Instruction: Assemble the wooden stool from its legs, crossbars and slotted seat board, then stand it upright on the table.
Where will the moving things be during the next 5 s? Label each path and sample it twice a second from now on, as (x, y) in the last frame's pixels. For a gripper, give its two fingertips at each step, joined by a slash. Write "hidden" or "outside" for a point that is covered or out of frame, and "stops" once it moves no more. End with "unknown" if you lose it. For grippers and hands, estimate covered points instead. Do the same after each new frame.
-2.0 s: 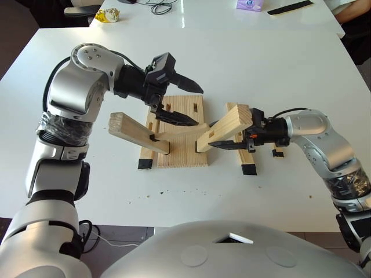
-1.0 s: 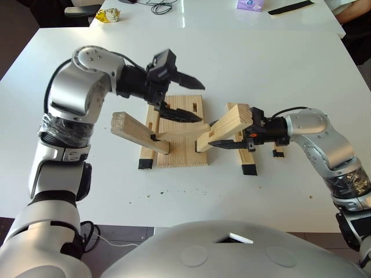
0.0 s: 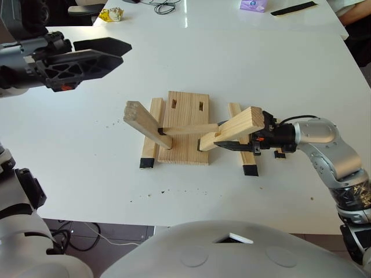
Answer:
slotted wooden seat board: (186, 127) (187, 129) (197, 135) (197, 139) (195, 140) stops
wooden stool leg 1: (147, 126) (149, 129) (159, 139) (158, 144) (156, 145) (155, 141) (155, 137) (156, 142) (154, 144) stops
wooden stool leg 2: (232, 128) (234, 128) (244, 134) (245, 138) (243, 138) (242, 138) (241, 137) (240, 138) stops
wooden crossbar 1: (188, 130) (190, 131) (200, 139) (200, 144) (200, 146) (200, 141) (201, 137) (198, 143) (197, 144) (195, 144) (193, 143)
left gripper: (132, 47)/(123, 61) (152, 72)/(141, 90) (154, 82)/(146, 102) (160, 95)/(152, 114) (180, 123)/(180, 143) (185, 108)/(185, 131) (190, 93)/(190, 120) (187, 122)/(185, 149) (184, 109)/(176, 140) (201, 55)/(203, 85) (202, 82)/(204, 103)
right gripper: (217, 124)/(213, 143) (218, 125)/(215, 144) (226, 131)/(225, 150) (226, 136)/(226, 155) (222, 137)/(224, 155) (222, 136)/(222, 155) (221, 136)/(221, 154) stops

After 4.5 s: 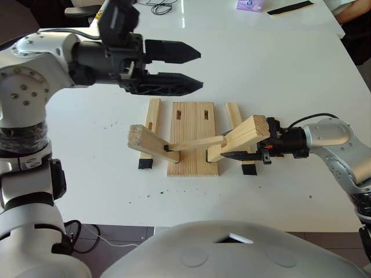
left gripper: (201, 55)/(203, 85) (202, 82)/(204, 103) (203, 109)/(204, 121) (204, 137)/(204, 140) (206, 141)/(206, 144) (209, 145)/(208, 148) (210, 146)/(209, 148) (212, 146)/(211, 149) (217, 144)/(217, 147) (219, 144)/(218, 147) (232, 127)/(231, 130)

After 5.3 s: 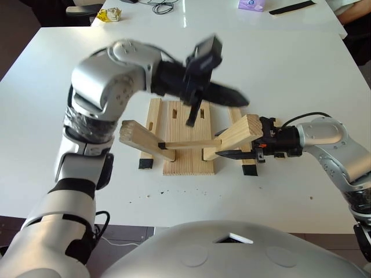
slotted wooden seat board: (188, 138) (190, 138) (191, 138) (191, 139) (190, 139) (193, 139) (195, 140) (195, 140) (197, 139) (199, 137) (202, 131)
wooden stool leg 1: (147, 141) (148, 141) (148, 142) (147, 141) (147, 140) (151, 140) (153, 141) (154, 141) (157, 140) (163, 138) (166, 129)
wooden stool leg 2: (234, 137) (235, 138) (236, 140) (235, 139) (235, 138) (239, 139) (241, 139) (242, 139) (244, 137) (246, 134) (246, 126)
wooden crossbar 1: (190, 145) (190, 145) (191, 146) (190, 146) (190, 145) (194, 146) (195, 147) (197, 146) (199, 145) (203, 142) (205, 134)
left gripper: (249, 101)/(248, 104) (168, 95)/(168, 98) (154, 107)/(154, 109) (165, 115)/(165, 117) (153, 109)/(155, 114) (145, 133)/(147, 137) (147, 149)/(147, 155) (147, 146)/(148, 154) (150, 140)/(152, 149) (157, 138)/(159, 147) (159, 129)/(162, 136)
right gripper: (214, 135)/(215, 153) (216, 136)/(216, 155) (217, 137)/(217, 156) (216, 137)/(216, 155) (215, 137)/(216, 155) (219, 138)/(219, 156) (221, 138)/(221, 156) (222, 137)/(222, 156) (224, 136)/(224, 154) (226, 133)/(227, 151) (227, 125)/(228, 143)

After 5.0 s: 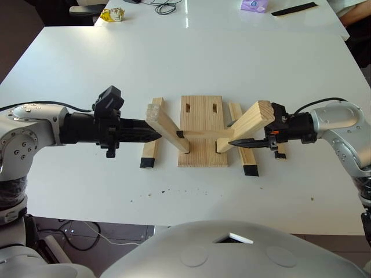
slotted wooden seat board: (202, 131) (204, 122) (209, 122) (210, 123) (210, 123) (211, 123) (211, 123) stops
wooden stool leg 1: (166, 129) (169, 115) (172, 107) (171, 106) (172, 107) (172, 107) (173, 107) stops
wooden stool leg 2: (246, 126) (244, 117) (243, 121) (242, 122) (243, 123) (243, 123) (245, 123) (247, 124) (248, 124) (245, 126) (245, 126)
wooden crossbar 1: (205, 134) (205, 123) (206, 121) (205, 121) (205, 122) (206, 122) stops
wooden stool leg 3: (242, 139) (242, 139) (242, 139) (241, 140) (242, 140) (242, 140) (242, 140) (242, 141) (242, 141) (249, 142) (267, 149)
left gripper: (159, 129)/(162, 136) (160, 114)/(164, 121) (168, 126)/(171, 137) (151, 82)/(155, 93) (160, 63)/(166, 72) (178, 54)/(185, 62) (187, 67)/(193, 75) (181, 114)/(184, 123) (184, 150)/(186, 161) (193, 145)/(197, 155) (193, 142)/(197, 152)
right gripper: (227, 125)/(228, 143) (227, 116)/(226, 133) (234, 123)/(229, 141) (274, 108)/(260, 126) (264, 89)/(248, 108) (240, 70)/(224, 90) (231, 66)/(216, 85) (246, 85)/(233, 97) (247, 107)/(237, 117) (246, 132)/(238, 145) (259, 136)/(252, 148)

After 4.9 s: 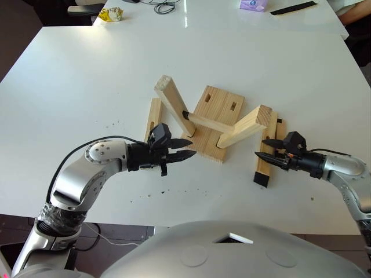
slotted wooden seat board: (214, 123) (214, 124) (215, 124) (216, 124) (220, 120) (222, 117) (223, 117) (218, 119) (211, 121) (203, 122) (202, 122)
wooden stool leg 1: (175, 106) (175, 106) (176, 105) (176, 92) (183, 74) (188, 67) (189, 67) (185, 66) (181, 64) (183, 59) (194, 58)
wooden stool leg 2: (245, 126) (245, 127) (246, 127) (225, 128) (200, 117) (192, 109) (193, 109) (180, 109) (163, 104) (149, 93) (153, 83)
wooden crossbar 1: (208, 123) (208, 123) (209, 123) (200, 116) (193, 97) (192, 87) (193, 87) (187, 89) (177, 90) (169, 86) (176, 79)
left gripper: (192, 142)/(197, 152) (196, 142)/(200, 151) (200, 142)/(203, 151) (194, 128)/(197, 138) (190, 112)/(192, 121) (179, 97)/(183, 109) (196, 142)/(198, 152) (197, 147)/(199, 157) (190, 140)/(193, 149) (182, 135)/(185, 144) (178, 128)/(181, 137)
right gripper: (261, 141)/(254, 152) (250, 119)/(244, 131) (239, 97)/(233, 110) (236, 107)/(233, 121) (229, 123)/(228, 137) (248, 94)/(243, 108) (269, 77)/(259, 86) (262, 87)/(254, 97) (250, 101)/(247, 114) (243, 101)/(239, 114) (237, 97)/(232, 109)

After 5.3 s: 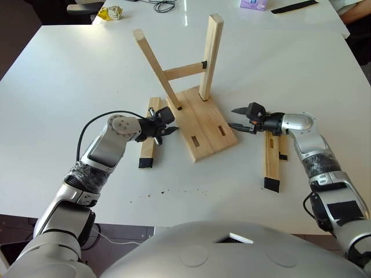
slotted wooden seat board: (202, 122) (204, 125) (207, 127) (209, 129) stops
wooden stool leg 1: (210, 57) (217, 60) (225, 63) (230, 65) (230, 65) (230, 65) (230, 65) (231, 65) stops
wooden stool leg 2: (158, 69) (163, 69) (168, 69) (172, 69) (172, 69) (172, 69) (172, 69) (172, 69) (172, 69) (172, 71) (172, 73)
wooden crossbar 1: (185, 70) (191, 72) (197, 74) (201, 76) (201, 76) (201, 76) (201, 76) stops
left gripper: (174, 119)/(179, 128) (177, 121)/(181, 130) (179, 123)/(183, 132) (178, 120)/(182, 128) (167, 98)/(172, 106) (156, 56)/(163, 63) (161, 1)/(171, 6) (187, 0)/(197, 0) outside outside (177, 0)/(188, 0)
right gripper: (231, 111)/(227, 123) (228, 120)/(224, 133) (226, 128)/(221, 142) (224, 137)/(218, 152) (227, 144)/(220, 158) (230, 139)/(223, 152) (230, 133)/(223, 146) (223, 138)/(217, 152) (223, 138)/(217, 152) (227, 132)/(220, 145) (231, 125)/(223, 138)

